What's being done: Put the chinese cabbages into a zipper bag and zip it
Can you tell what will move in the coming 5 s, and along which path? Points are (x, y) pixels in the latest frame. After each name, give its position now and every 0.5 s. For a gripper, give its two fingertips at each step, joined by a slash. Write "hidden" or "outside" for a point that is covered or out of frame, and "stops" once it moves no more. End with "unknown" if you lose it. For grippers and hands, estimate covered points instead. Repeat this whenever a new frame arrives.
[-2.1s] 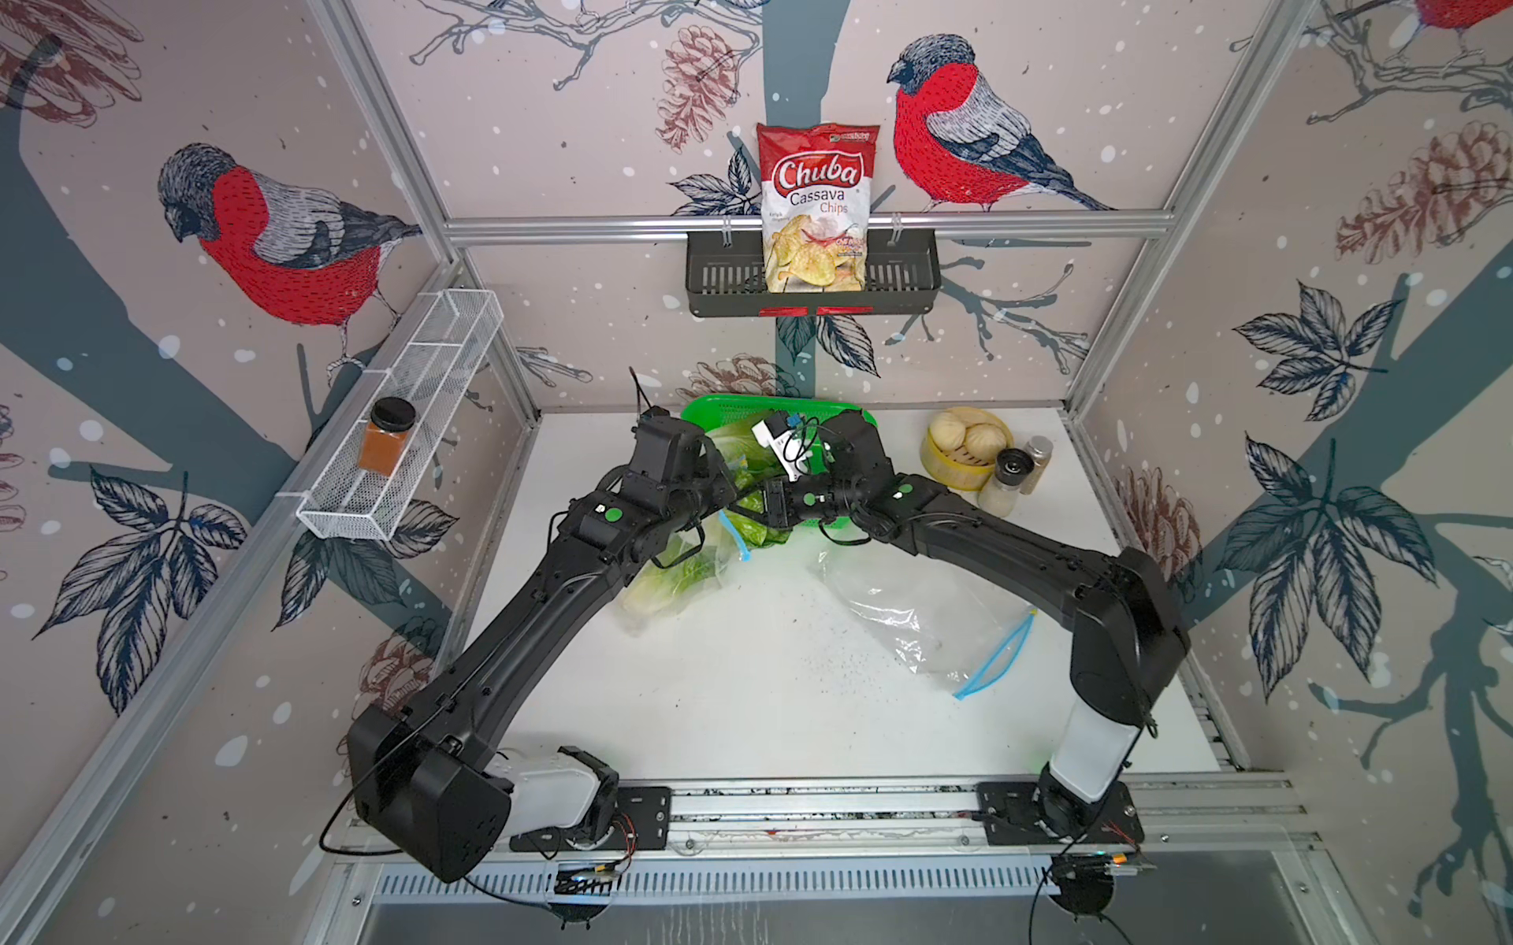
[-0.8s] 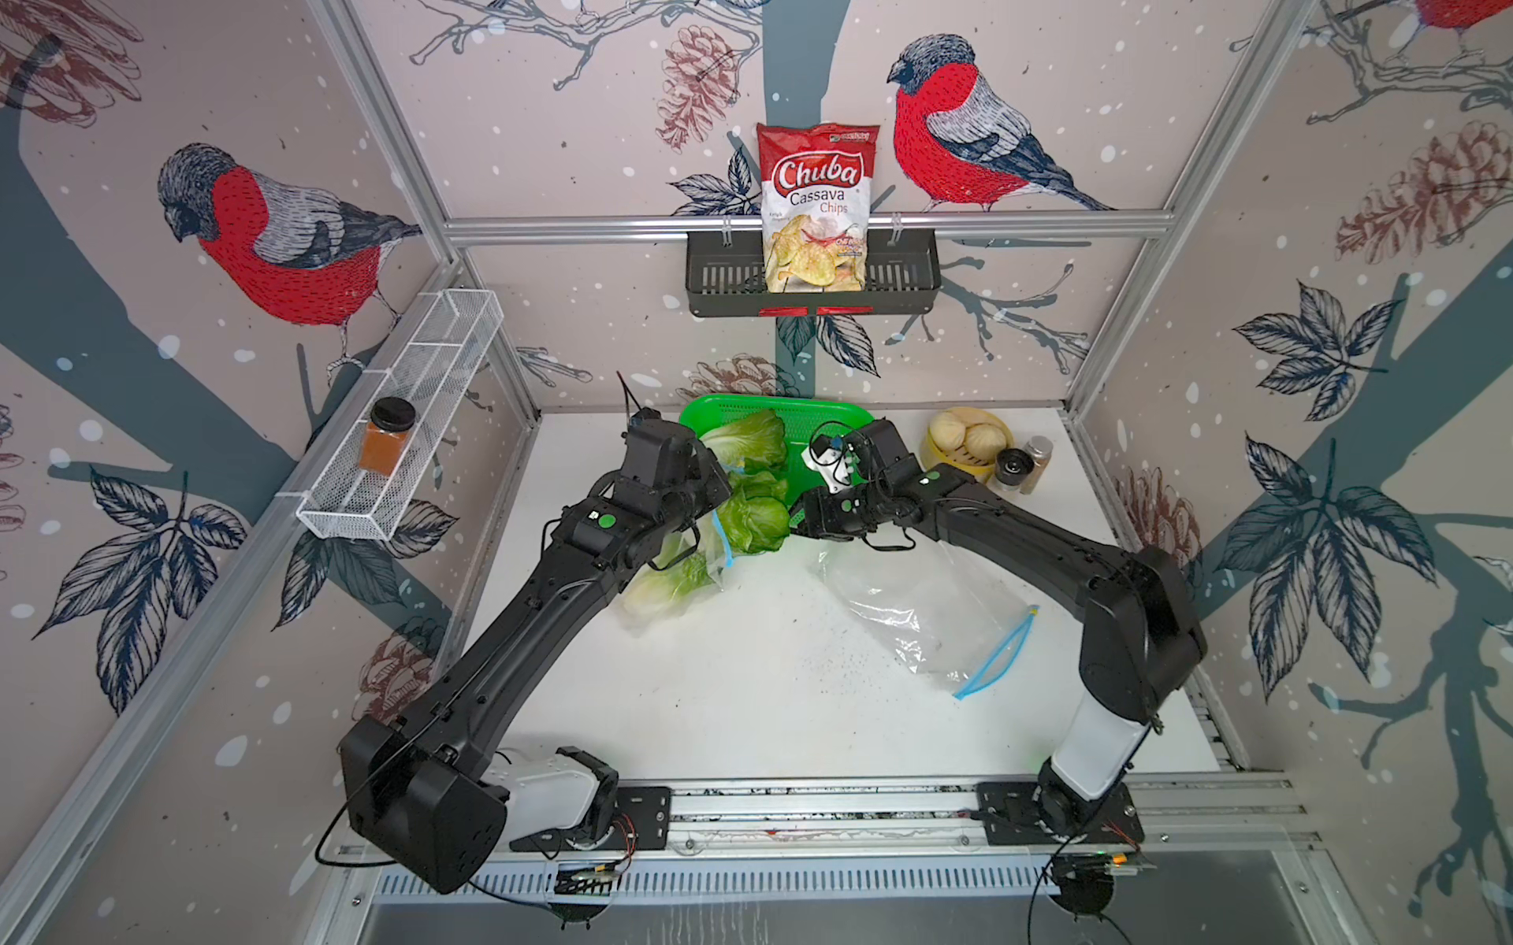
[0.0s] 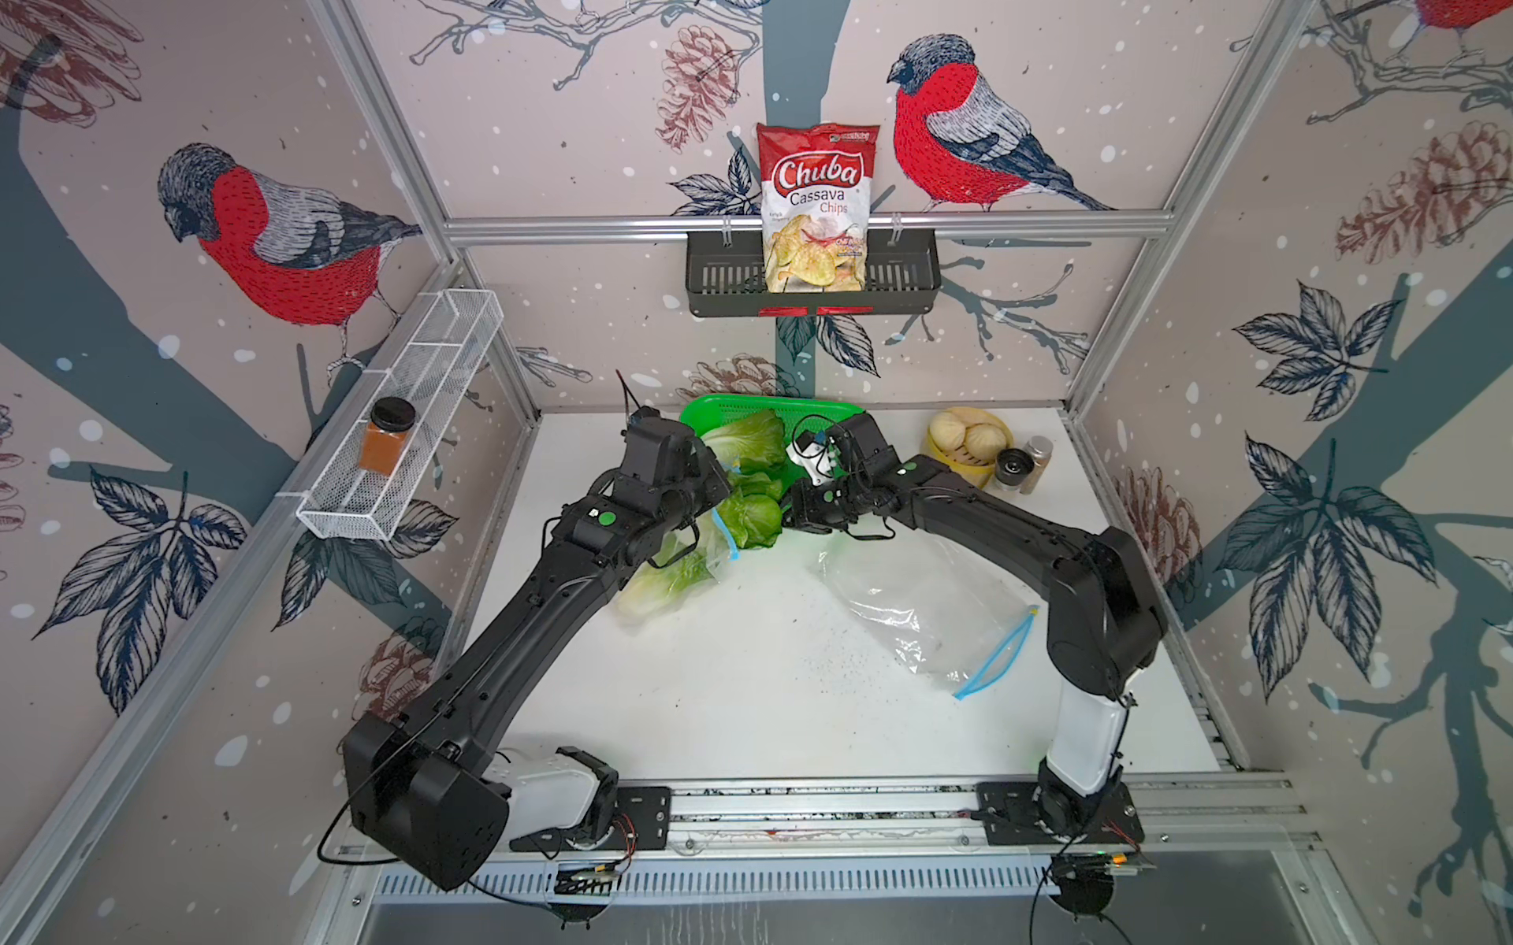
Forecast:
clear zipper bag with blue zip: (674, 567) (707, 548) (756, 532) (753, 534) (753, 536) (746, 545) (740, 550) (703, 556) (705, 545) (707, 545) (742, 533)
chinese cabbage: (664, 574) (697, 565) (764, 572) (756, 574) (754, 574) (736, 581) (723, 586) (679, 586) (677, 574) (678, 574) (738, 571)
chinese cabbage: (749, 513) (742, 491) (740, 477) (742, 487) stops
robot's right gripper: (766, 520)/(776, 522) (767, 475)/(767, 475) (772, 458)/(773, 458) (772, 476)/(788, 476) (747, 452)/(765, 451) (747, 510)/(757, 507) (753, 451)/(768, 447) (739, 501)/(749, 498) (793, 469)/(811, 468) (781, 506)/(796, 506) (778, 473)/(779, 473)

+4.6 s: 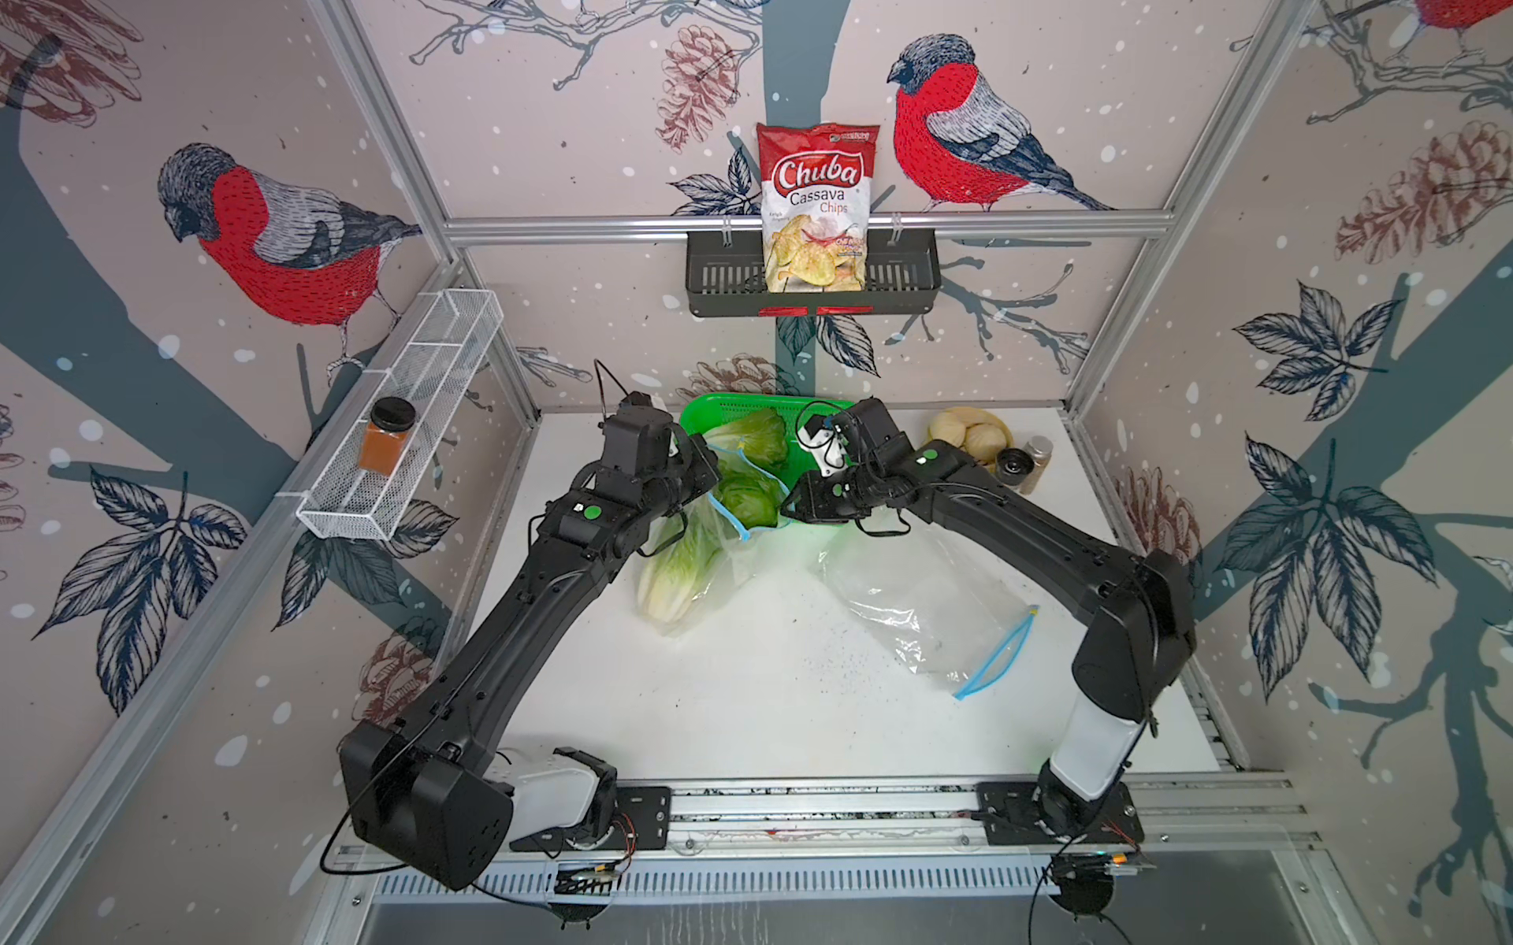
clear zipper bag with blue zip: (707, 546) (747, 531) (770, 522) (768, 529) (768, 529) (768, 529) (768, 529) (744, 527) stops
chinese cabbage: (678, 574) (748, 571) (782, 569) (773, 576) (771, 576) (771, 579) (771, 579) (731, 574) (723, 574) (725, 574) (742, 556)
chinese cabbage: (745, 501) (750, 491) (760, 489) (764, 496) (766, 496) (766, 496) (771, 494) (760, 509) (778, 520) (782, 526) (767, 536)
robot's left gripper: (713, 456)/(714, 456) (710, 453)/(710, 452) (728, 465)/(729, 464) (731, 483)/(732, 482) (733, 477)/(734, 476) (734, 474)/(735, 473) (739, 470)/(740, 469) (746, 458)/(746, 457) stops
robot's right gripper: (781, 510)/(793, 510) (775, 456)/(776, 456) (780, 447)/(781, 447) (778, 457)/(790, 454) (751, 456)/(761, 453) (758, 441)/(776, 436) (788, 455)/(809, 451) (775, 485)/(779, 483) (795, 471)/(810, 465) (818, 495)/(833, 492) (838, 481)/(852, 471)

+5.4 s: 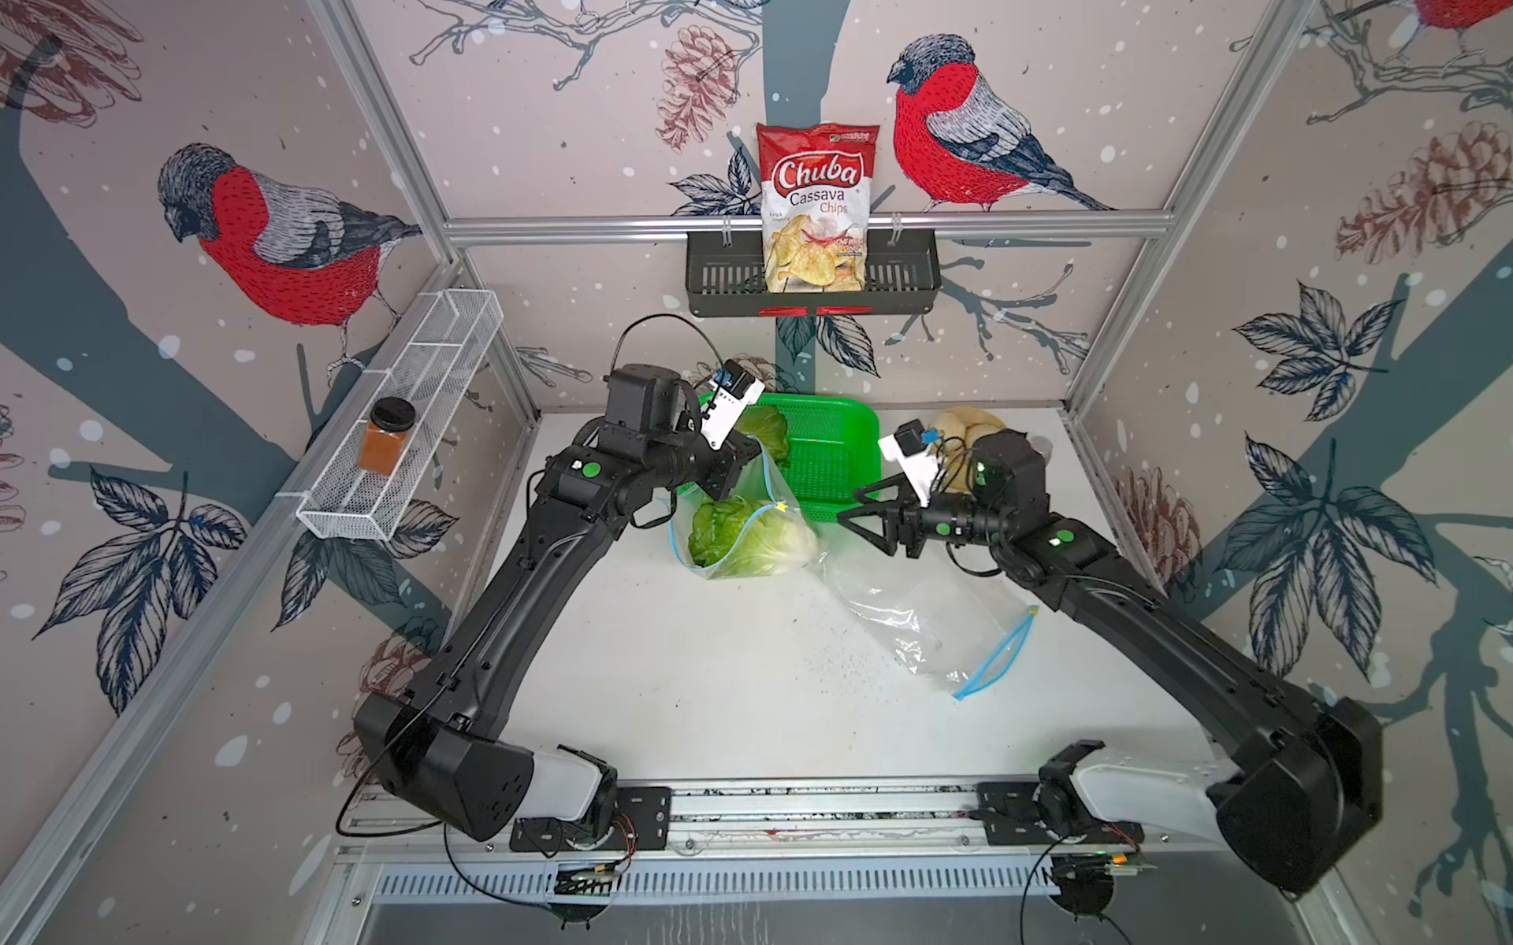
chinese cabbage: (742, 546) (752, 553) (752, 553) (751, 555) (751, 568) (756, 584) stops
robot's left gripper: (760, 446)/(761, 447) (767, 459)/(768, 459) (769, 456)/(770, 457) (767, 455)/(768, 455) (747, 470)/(747, 471) (739, 432)/(763, 450) (791, 432)/(806, 452) (813, 454)/(823, 469) (814, 454)/(821, 467) (810, 462)/(813, 467) (806, 461)/(809, 465)
robot's right gripper: (839, 516)/(853, 496) (812, 516)/(826, 492) (806, 517)/(814, 499) (803, 507)/(803, 506) (798, 508)/(798, 507) (812, 487)/(813, 487) (810, 480)/(811, 479) stops

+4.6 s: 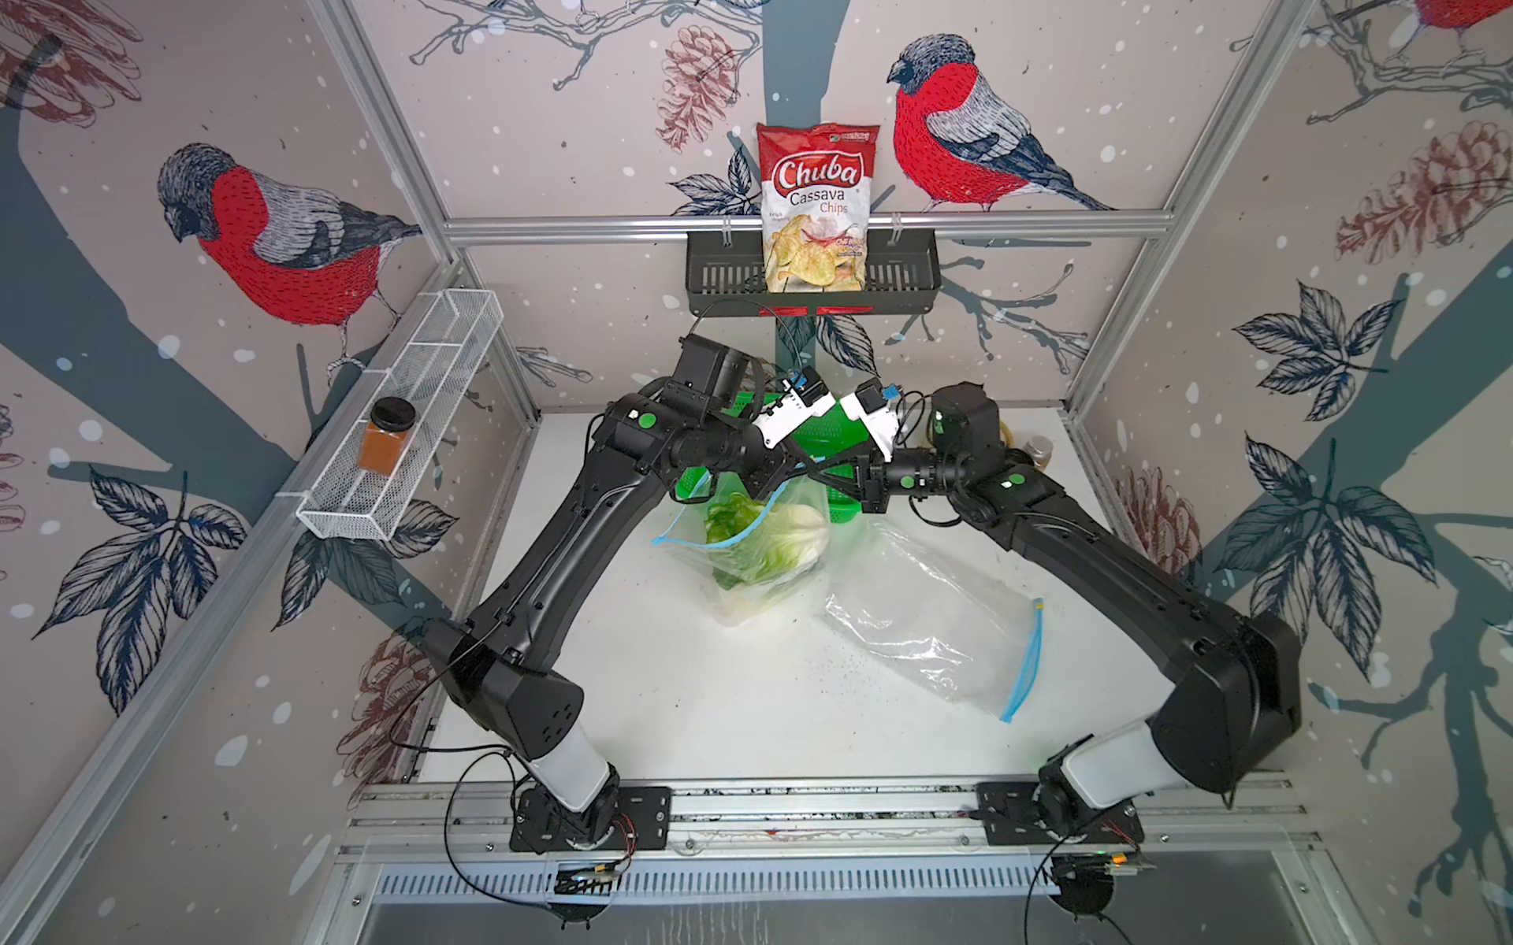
clear zipper bag with blue zip: (756, 548) (756, 546) (772, 531) (794, 516) (805, 508) (809, 503) (813, 504) (809, 506) (811, 506) (780, 514) (671, 532)
chinese cabbage: (759, 588) (759, 587) (773, 578) (798, 566) (808, 558) (814, 555) (820, 555) (820, 558) (820, 558) (786, 569) (667, 586)
chinese cabbage: (766, 539) (766, 539) (784, 528) (806, 516) (816, 508) (823, 503) (825, 504) (825, 506) (825, 506) (793, 513) (676, 526)
robot's left gripper: (809, 461)/(812, 466) (804, 462)/(806, 465) (782, 469)/(784, 472) (754, 480)/(757, 483) (732, 504)/(736, 507) (717, 519)/(720, 521) (741, 480)/(761, 496) (779, 458)/(797, 473) (791, 466)/(792, 467) (771, 479)/(772, 480) (666, 472)/(667, 472)
robot's right gripper: (808, 472)/(808, 471) (809, 471)/(809, 470) (825, 463)/(825, 463) (845, 443)/(845, 442) (868, 427)/(869, 427) (865, 425)/(865, 425) (857, 427)/(857, 426) (853, 427)/(854, 427) (850, 427)/(850, 426) (840, 421)/(863, 406) (837, 430)/(866, 417)

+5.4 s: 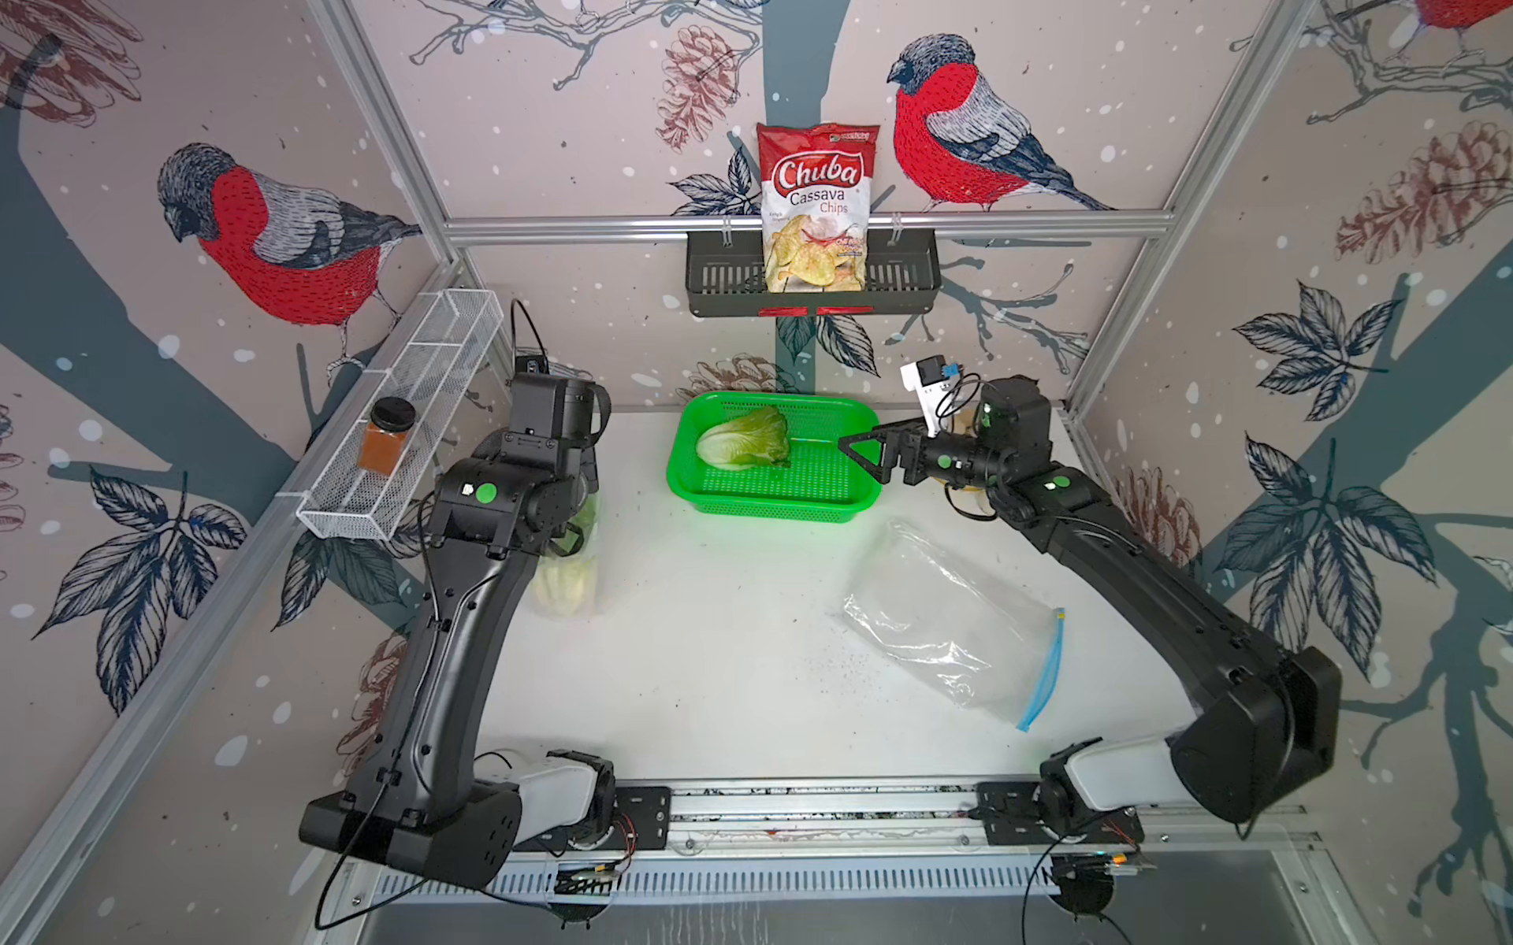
clear zipper bag with blue zip: (563, 539) (582, 584) (601, 584) stops
clear zipper bag with blue zip: (953, 624) (953, 624) (953, 624) (953, 624) (953, 624) (952, 624) (950, 624) (903, 622) (816, 607) stops
chinese cabbage: (567, 520) (619, 586) (634, 581) stops
robot's left gripper: (540, 453)/(542, 453) (651, 544)/(652, 544) (667, 524)/(689, 518) (718, 501)/(752, 494) (828, 530)/(859, 533) (857, 557)/(882, 564) (870, 565)/(871, 565) (817, 570)/(818, 570) (733, 575)/(738, 575) (756, 547)/(777, 546) (796, 554)/(820, 555)
robot's right gripper: (840, 443)/(870, 432) (858, 453)/(892, 448) (880, 444)/(918, 446) (924, 457)/(969, 474) (956, 505)/(999, 531) (966, 499)/(1009, 529) (965, 493)/(1007, 522) (953, 490)/(994, 517) (930, 520)/(971, 548) (941, 599)/(977, 625) (917, 620)/(935, 634)

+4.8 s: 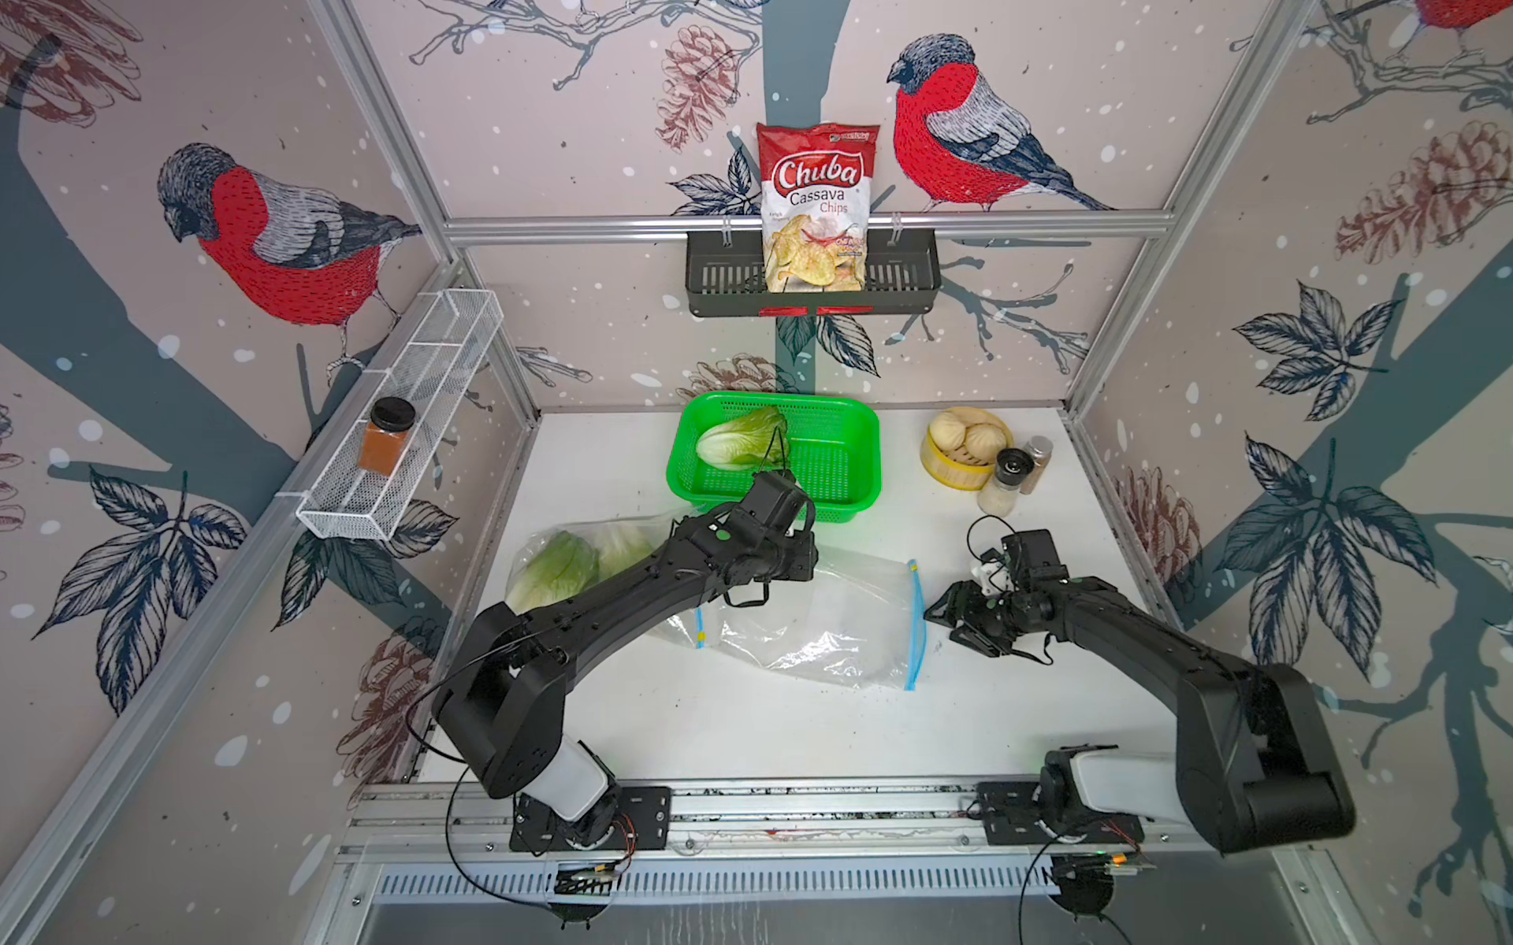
clear zipper bag with blue zip: (813, 610) (813, 610) (797, 590) (781, 571) (768, 554) (768, 551) (768, 552) (771, 551) (774, 550) (768, 552) (759, 550)
robot's left gripper: (793, 555)/(816, 556) (796, 554)/(820, 556) (797, 536)/(827, 537) (808, 513)/(840, 512) (800, 530)/(834, 527) (780, 493)/(813, 490) (799, 504)/(829, 505) (809, 515)/(815, 516) (798, 487)/(799, 487) (792, 506)/(793, 506) (794, 500)/(795, 500)
robot's right gripper: (926, 617)/(950, 636) (915, 618)/(921, 623) (902, 578)/(903, 578) (870, 527)/(870, 527) (851, 512)/(852, 512) (844, 506)/(845, 507) (843, 514)/(843, 514) (847, 512)/(848, 512) (869, 525)/(874, 525) (855, 506)/(878, 507) (853, 511)/(884, 511)

